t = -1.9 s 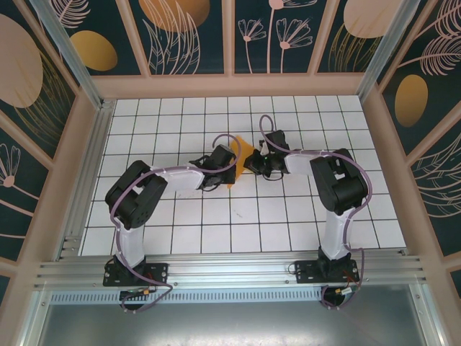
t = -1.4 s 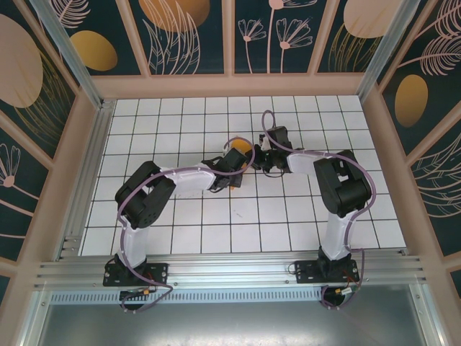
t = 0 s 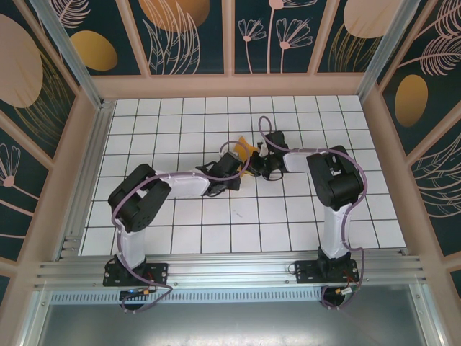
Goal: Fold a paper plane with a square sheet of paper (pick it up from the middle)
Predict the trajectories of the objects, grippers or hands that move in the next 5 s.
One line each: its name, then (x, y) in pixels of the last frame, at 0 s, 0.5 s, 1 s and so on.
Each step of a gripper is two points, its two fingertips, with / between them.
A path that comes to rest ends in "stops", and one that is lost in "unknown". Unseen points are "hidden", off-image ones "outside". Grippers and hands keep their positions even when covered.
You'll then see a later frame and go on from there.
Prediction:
robot's left gripper: (231, 178)/(235, 178) (231, 180)/(232, 180) (231, 178)/(231, 179) (230, 178)/(231, 178) (230, 176)/(230, 176) (230, 176)/(230, 176) (227, 173)/(233, 178) (224, 162)/(236, 167) (232, 171)/(239, 170) (236, 168)/(242, 168) (232, 155)/(233, 155)
robot's right gripper: (243, 169)/(244, 170) (243, 168)/(244, 169) (247, 144)/(253, 152) (240, 141)/(248, 151) (235, 152)/(242, 160) (242, 157)/(243, 159) (246, 161)/(247, 162) (250, 166)/(251, 166) (252, 163)/(252, 163) (251, 158)/(252, 158) (251, 158)/(251, 158)

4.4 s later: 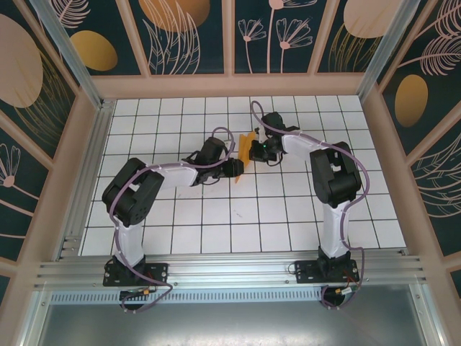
robot's left gripper: (236, 168)/(242, 168) (234, 161)/(236, 161) (237, 148)/(237, 148) (238, 150)/(238, 150) (238, 150)/(238, 150) (238, 150)/(238, 150) (237, 151)/(238, 151) (242, 167)/(243, 167) (242, 171)/(243, 171) (243, 173)/(244, 173) (247, 175)/(248, 175)

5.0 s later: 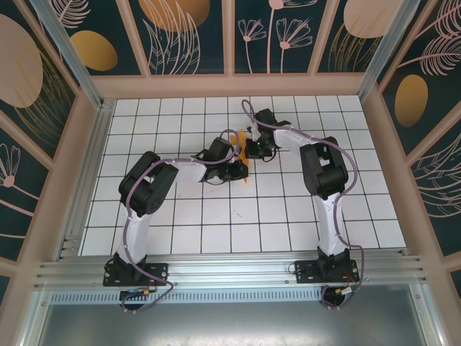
robot's left gripper: (247, 175)/(248, 175) (250, 179)/(251, 179) (239, 177)/(241, 177) (237, 167)/(239, 165) (242, 172)/(244, 171) (241, 173)/(242, 173) (241, 172)/(241, 172) (241, 172)/(241, 172) (241, 172)/(241, 172) (241, 172)/(242, 172) (240, 164)/(243, 163)

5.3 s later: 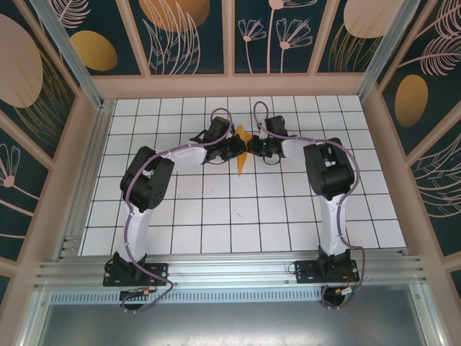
orange folded paper: (242, 146) (242, 146) (242, 146) (242, 146) (241, 147) (241, 148) (241, 148) (241, 148) (240, 150) (238, 154) (237, 157)
robot's left gripper: (243, 149)/(244, 149) (241, 157)/(241, 156) (241, 157)/(241, 157) (241, 157)/(241, 157) (238, 152)/(238, 152) (242, 135)/(242, 135) (238, 139)/(239, 139) (235, 136)/(236, 136) (225, 125)/(226, 124) (225, 133)/(226, 132) (230, 149)/(231, 148)
robot's right gripper: (247, 149)/(248, 149) (247, 148)/(248, 149) (251, 145)/(252, 146) (245, 148)/(245, 149) (245, 151)/(246, 151) (245, 151)/(246, 151) (245, 151)/(246, 151) (246, 151)/(246, 151) (246, 151)/(246, 151) (244, 154)/(244, 155) (240, 163)/(240, 164)

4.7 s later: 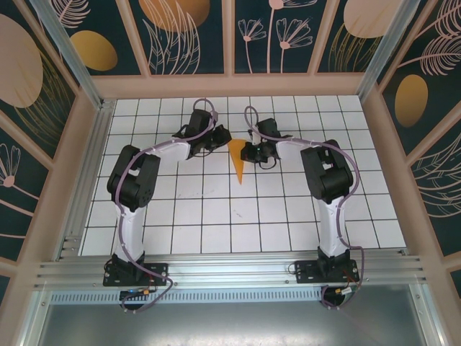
robot's left gripper: (229, 137)/(230, 137) (228, 151)/(229, 151) (228, 152)/(228, 151) (228, 151)/(228, 151) (228, 151)/(228, 151) (227, 152)/(228, 151) (238, 160)/(239, 160) (239, 175)/(239, 175) (237, 168)/(237, 168) (235, 166)/(236, 166) (228, 150)/(229, 149)
robot's right gripper: (242, 158)/(242, 158) (240, 164)/(240, 164) (235, 166)/(236, 166) (231, 169)/(231, 169) (236, 182)/(236, 182) (240, 189)/(240, 189) stops

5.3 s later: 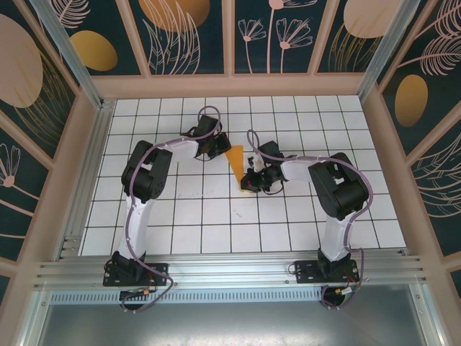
orange folded paper: (236, 161) (237, 162) (238, 162) (238, 162) (239, 160) (239, 159) (237, 160) (232, 164) (229, 167) stops
robot's left gripper: (227, 147)/(227, 147) (200, 132)/(204, 131) (196, 134)/(209, 129) (227, 151)/(242, 150) (233, 152)/(239, 152) (234, 153)/(234, 153) (227, 151)/(227, 150) (219, 157)/(219, 157) (217, 160)/(217, 160) (213, 164)/(214, 164) (214, 165)/(214, 164)
robot's right gripper: (242, 190)/(242, 190) (243, 185)/(244, 186) (247, 146)/(265, 153) (273, 156)/(291, 169) (275, 157)/(293, 170) (275, 156)/(294, 169) (271, 152)/(288, 164) (255, 153)/(261, 156) (237, 160)/(238, 161) (234, 163)/(237, 164) (231, 162)/(239, 164)

